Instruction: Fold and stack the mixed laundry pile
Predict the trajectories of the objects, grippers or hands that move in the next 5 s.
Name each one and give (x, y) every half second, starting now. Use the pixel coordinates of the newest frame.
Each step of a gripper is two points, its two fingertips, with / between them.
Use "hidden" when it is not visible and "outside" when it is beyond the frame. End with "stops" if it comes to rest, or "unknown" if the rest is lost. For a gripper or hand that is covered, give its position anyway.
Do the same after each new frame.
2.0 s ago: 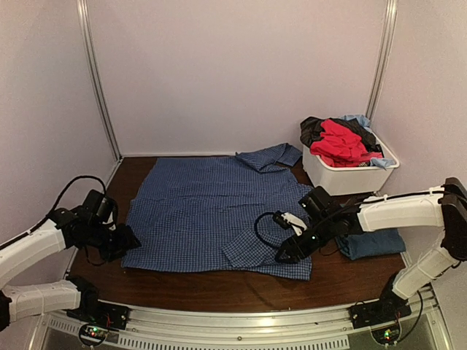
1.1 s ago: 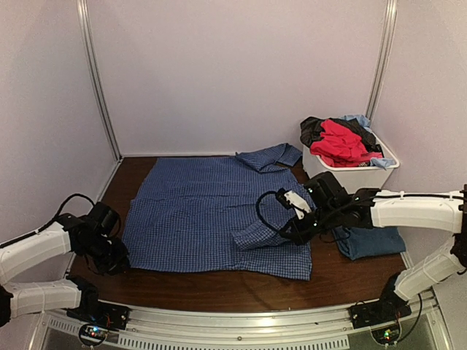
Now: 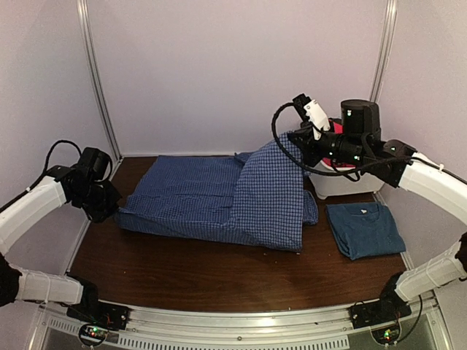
robot's left gripper: (116, 209)/(116, 209) (127, 201)/(127, 201) (134, 203)/(136, 202) (139, 205)/(141, 203) (130, 198)/(146, 186) (116, 198)/(133, 182) (133, 190)/(147, 179) (161, 181)/(177, 176) (151, 182)/(169, 178) (151, 187)/(169, 182) (148, 186)/(167, 180)
robot's right gripper: (288, 137)/(289, 136) (275, 130)/(276, 130) (262, 129)/(263, 128) (263, 140)/(264, 140) (241, 137)/(241, 137) (193, 206)/(195, 205) (196, 221)/(205, 207) (223, 191)/(233, 190) (207, 197)/(218, 201) (211, 207)/(218, 210) (236, 154)/(237, 154)

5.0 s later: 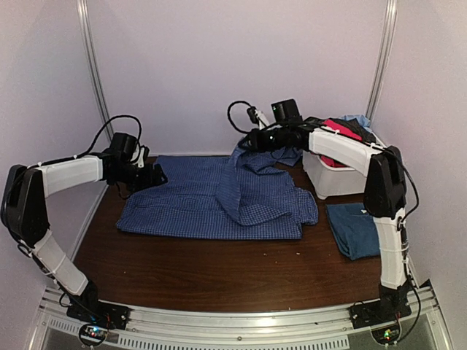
blue checked shirt: (221, 195) (221, 194) (222, 190) (220, 192) (221, 196) (221, 196) (221, 196) (221, 196) (221, 196) (221, 198) (219, 213)
robot's left gripper: (148, 186)/(167, 180) (147, 185)/(169, 179) (153, 192)/(172, 186) (199, 195)/(205, 193) (153, 179)/(160, 173) (125, 178)/(134, 169) (121, 182)/(131, 173) (118, 185)/(130, 175) (123, 187)/(136, 177) (154, 196)/(167, 191) (139, 233)/(153, 226)
robot's right gripper: (239, 147)/(240, 147) (263, 129)/(264, 128) (253, 114)/(253, 113) (239, 126)/(239, 125) (215, 157)/(215, 156) (194, 183)/(194, 182) (176, 183)/(177, 183) (163, 181)/(166, 180) (166, 191)/(181, 183) (235, 198)/(249, 195) (240, 232)/(252, 229)

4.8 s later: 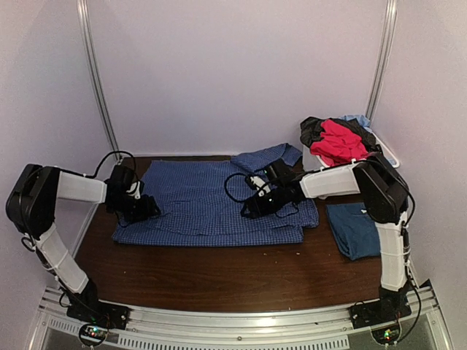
blue checked shirt: (220, 201) (217, 235) (217, 236) (209, 244) (207, 247) (207, 247) (207, 247) (207, 247) (207, 246) stops
robot's left gripper: (146, 219)/(160, 213) (135, 234)/(151, 227) (151, 219)/(167, 214) (132, 228)/(152, 222) (141, 183)/(162, 176) (141, 187)/(162, 180) (143, 187)/(163, 180) (147, 187)/(168, 181) stops
robot's right gripper: (242, 217)/(254, 214) (243, 253)/(255, 250) (252, 233)/(264, 231) (254, 236)/(265, 234) (268, 178)/(276, 178) (262, 182)/(265, 182) (251, 171)/(257, 172) (255, 149)/(262, 149) (256, 193)/(263, 192) (264, 177)/(277, 176) (260, 162)/(272, 164)

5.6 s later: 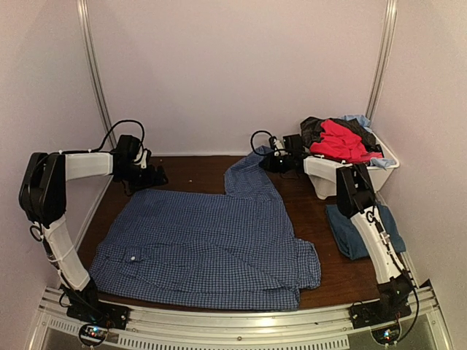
robot's left gripper: (147, 187)/(168, 182) (148, 189)/(168, 184) (149, 189)/(169, 183) (149, 189)/(169, 183) (148, 189)/(169, 183) (147, 188)/(168, 183) (140, 182)/(161, 175) (139, 184)/(159, 177) (130, 186)/(151, 177) (128, 186)/(149, 177) (126, 184)/(147, 175)
robot's right gripper: (260, 164)/(261, 165) (256, 176)/(257, 176) (268, 178)/(278, 180) (278, 170)/(290, 172) (276, 180)/(286, 182) (267, 162)/(268, 162) (228, 198)/(228, 197) (230, 238)/(238, 221) (221, 236)/(227, 226) (205, 240)/(214, 222) (221, 236)/(222, 234)

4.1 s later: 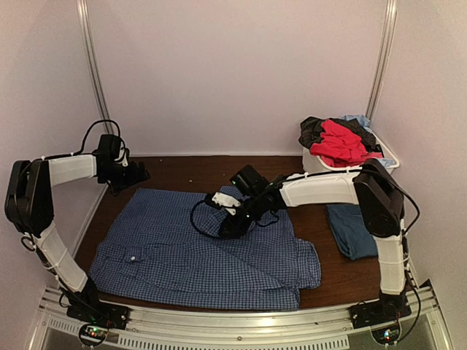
blue checked shirt: (207, 250) (207, 250) (207, 250) (207, 250) (209, 248) (224, 234) (228, 231) (228, 230) (228, 229) (229, 227) (230, 225)
robot's left gripper: (129, 186)/(150, 177) (128, 187)/(149, 177) (126, 180)/(147, 172) (126, 173)/(144, 174) (131, 190)/(148, 190) (131, 186)/(148, 185) (145, 167)/(156, 173) (150, 182)/(157, 187) (154, 181)/(159, 185) (160, 185)/(160, 185) (155, 177)/(155, 177)
robot's right gripper: (220, 235)/(226, 225) (206, 244)/(215, 226) (221, 228)/(221, 227) (250, 164)/(251, 164) (257, 236)/(257, 236) (276, 215)/(276, 214) (274, 191)/(274, 190) (269, 171)/(270, 171) (269, 167)/(270, 167) (270, 168)/(271, 168) (272, 138)/(273, 138)

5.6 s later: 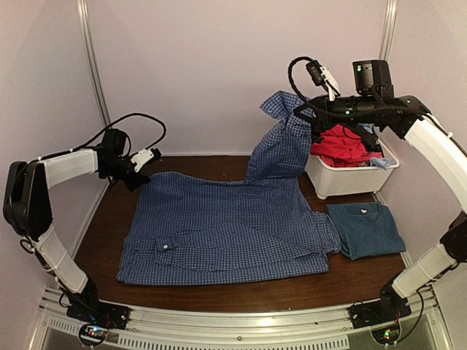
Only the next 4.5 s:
blue checked shirt: (232, 217) (234, 226) (238, 232) (233, 240) (230, 241) (231, 238) (231, 237) (231, 237) (232, 234) (231, 231)
robot's left gripper: (149, 181)/(149, 181) (139, 195)/(140, 196) (139, 205)/(139, 205) (137, 209)/(139, 220) (124, 177)/(137, 181) (119, 230)/(130, 222) (127, 227)/(136, 220) (133, 225)/(138, 221) (137, 226)/(138, 225) (133, 213)/(133, 213)
robot's right gripper: (294, 113)/(295, 113) (293, 139)/(294, 138) (301, 164)/(302, 164) (290, 198)/(290, 197) (279, 187)/(279, 186) (281, 177)/(281, 176) (280, 174)/(280, 173) (278, 172)/(279, 172) (278, 168)/(279, 167) (278, 151)/(278, 151)

